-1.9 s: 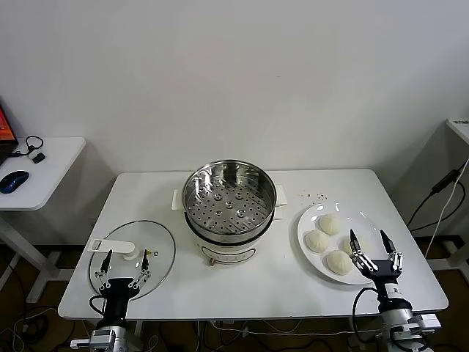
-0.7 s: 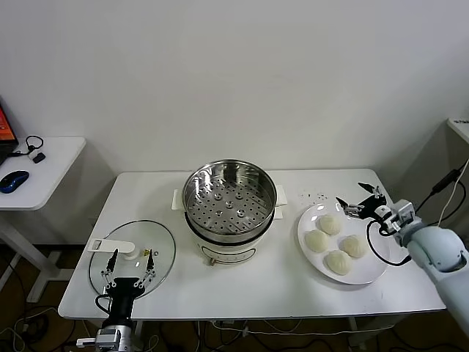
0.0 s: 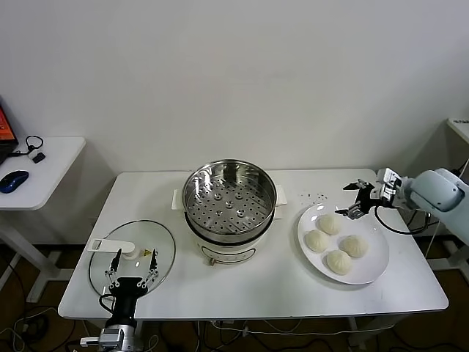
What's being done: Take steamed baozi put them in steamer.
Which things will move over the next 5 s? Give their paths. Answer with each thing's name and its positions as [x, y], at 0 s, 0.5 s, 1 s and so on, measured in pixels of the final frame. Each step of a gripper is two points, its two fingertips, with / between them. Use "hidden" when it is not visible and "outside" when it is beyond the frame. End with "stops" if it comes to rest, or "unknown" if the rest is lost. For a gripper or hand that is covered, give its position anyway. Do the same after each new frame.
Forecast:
white steamed baozi: [330, 224] [330, 224] [329, 224] [328, 224] [327, 224] [326, 224] [322, 211] [318, 195] [296, 176] [263, 164] [240, 170]
robot's right gripper: [342, 190]/[335, 213] [341, 193]/[344, 217] [334, 198]/[340, 220] [330, 210]/[337, 231] [326, 212]/[334, 233] [327, 214]/[334, 233] [325, 212]/[330, 227] [318, 189]/[326, 205] [288, 160]/[302, 175] [245, 156]/[266, 165] [226, 171]/[246, 177]

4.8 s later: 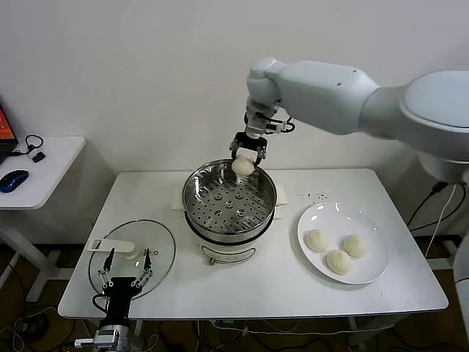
white steamed baozi: [243, 166] [234, 177] [227, 186] stops
white steamed baozi: [317, 241] [317, 241] [317, 241] [317, 241] [317, 241] [317, 241] [317, 241] [317, 241] [315, 240] [313, 237] [314, 229]
robot's right gripper: [230, 163]/[251, 170] [220, 180]/[240, 186] [214, 178]/[239, 186] [230, 155]/[254, 168] [284, 154]/[298, 176] [315, 192]/[322, 216] [320, 217]/[326, 241] [320, 226]/[327, 250] [316, 225]/[322, 248] [313, 228]/[317, 244] [314, 217]/[318, 232]

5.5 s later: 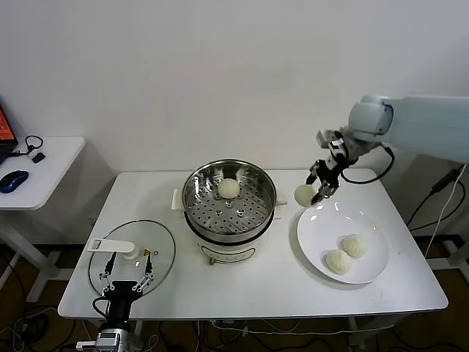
white steamed baozi: [306, 195] [265, 174] [228, 181] [211, 195] [210, 202] stops
robot's right gripper: [303, 182]/[308, 198] [260, 163]/[266, 180] [222, 171]/[227, 188] [207, 187]/[212, 203] [207, 185]/[213, 206] [213, 174]/[219, 197] [259, 170]/[268, 193] [311, 193]/[324, 217] [332, 222]/[346, 246] [335, 237]/[348, 262] [333, 245]/[345, 269]

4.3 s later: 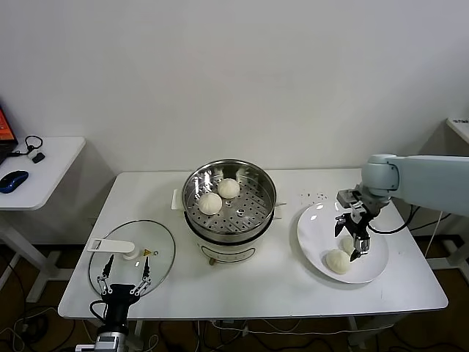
white steamed baozi: [339, 262] [337, 261] [336, 260] [332, 249] [325, 223] [304, 197] [268, 187] [241, 198] [231, 210] [228, 214] [229, 217]
robot's right gripper: [336, 233]/[350, 258] [333, 243]/[346, 267] [331, 246]/[342, 270] [329, 248]/[338, 267] [322, 223]/[335, 241] [296, 189]/[316, 202] [256, 181]/[279, 188] [228, 196]/[251, 201] [218, 210]/[240, 214] [215, 212]/[239, 216] [216, 204]/[244, 211]

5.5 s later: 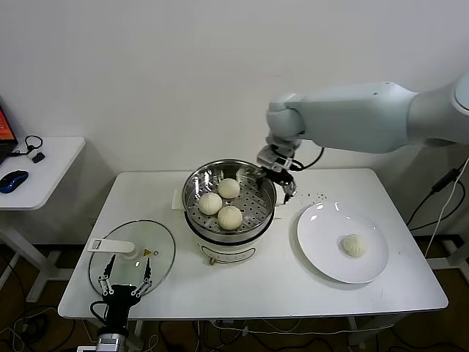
white steamed baozi: [355, 246] [355, 246] [355, 246] [354, 246] [352, 246] [351, 245] [349, 242] [337, 220] [305, 190] [267, 180] [257, 191]
robot's right gripper: [255, 187]/[280, 203] [315, 191]/[331, 213] [346, 209]/[359, 233] [355, 226]/[366, 250] [351, 229]/[361, 253] [349, 234]/[357, 255] [347, 233]/[354, 252] [337, 214]/[344, 232] [306, 180]/[314, 199] [263, 169]/[270, 188] [254, 181]/[261, 199]

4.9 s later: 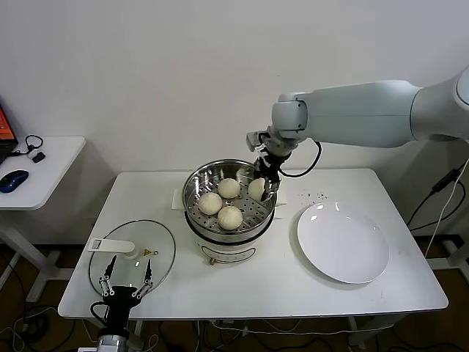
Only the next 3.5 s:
white steamed baozi: [258, 189] [254, 198] stops
robot's right gripper: [254, 179]/[262, 198] [249, 188]/[256, 205] [248, 189]/[255, 209] [244, 173]/[249, 198] [248, 144]/[244, 170] [267, 135]/[249, 158] [296, 139]/[269, 155] [323, 206]/[295, 214]

